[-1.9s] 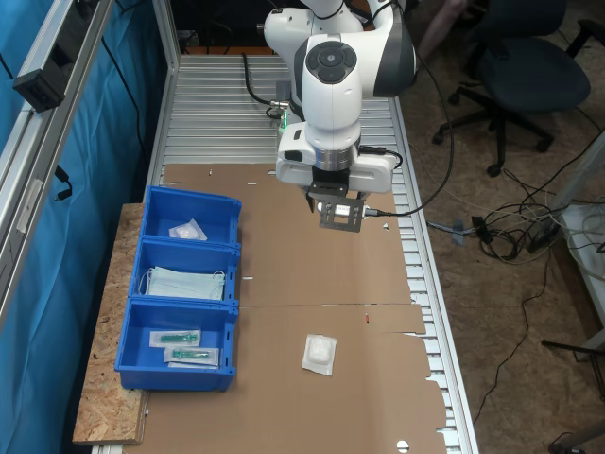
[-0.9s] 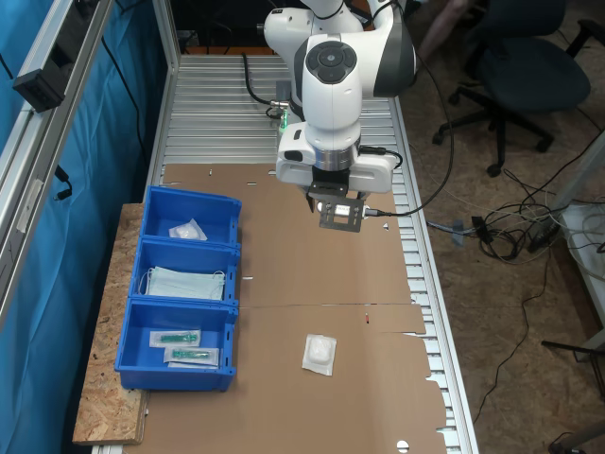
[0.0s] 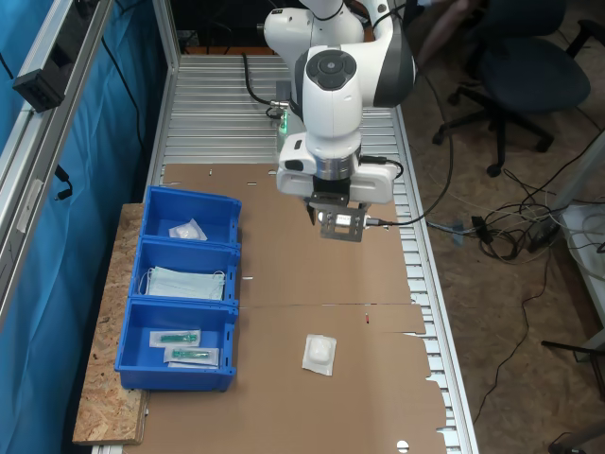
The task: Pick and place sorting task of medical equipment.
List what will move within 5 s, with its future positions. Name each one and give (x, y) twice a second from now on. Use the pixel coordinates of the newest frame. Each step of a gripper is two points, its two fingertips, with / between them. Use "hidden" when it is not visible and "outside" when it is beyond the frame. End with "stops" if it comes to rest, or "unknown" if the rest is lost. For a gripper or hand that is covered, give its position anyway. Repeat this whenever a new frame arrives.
gripper: (314, 222)/(356, 228) (310, 268)/(348, 274) (296, 297)/(331, 305) (291, 323)/(327, 331) (292, 331)/(328, 339) (300, 338)/(335, 345) (304, 341)/(339, 348) (307, 345)/(341, 351) stops

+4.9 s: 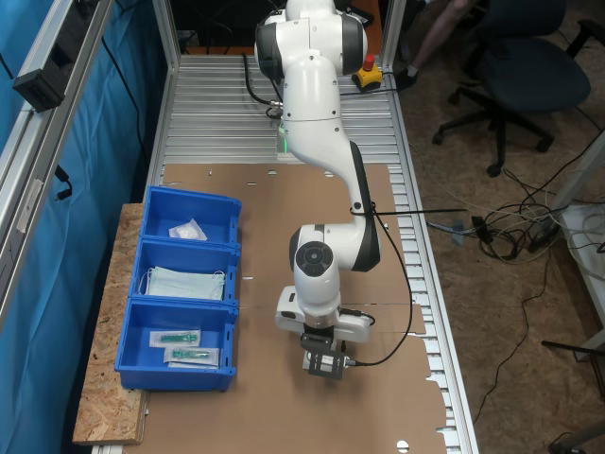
gripper: (307, 347)/(341, 353) (309, 347)/(343, 353) (313, 348)/(347, 354) (312, 348)/(347, 354) (310, 348)/(344, 355) (309, 348)/(343, 355) (309, 348)/(343, 355) (308, 348)/(342, 355) (305, 348)/(339, 355) (310, 349)/(333, 354) (319, 352)/(324, 353)

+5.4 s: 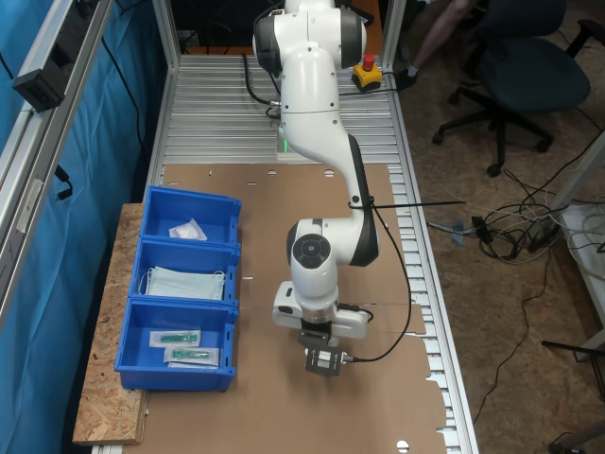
white gauze packet: (322, 353) (316, 308) (278, 271) (239, 233) (207, 207) (193, 204) (192, 205) (201, 218) (208, 228) (210, 232) (211, 234)
gripper: (320, 349)/(323, 349) (313, 310)/(316, 311) (284, 248)/(287, 249) (242, 215)/(244, 216) (210, 197)/(212, 198) (201, 194)/(202, 196) (199, 196)/(201, 198) (198, 196)/(200, 198) (193, 192)/(205, 203) (194, 191)/(219, 210) (242, 211)/(277, 224)

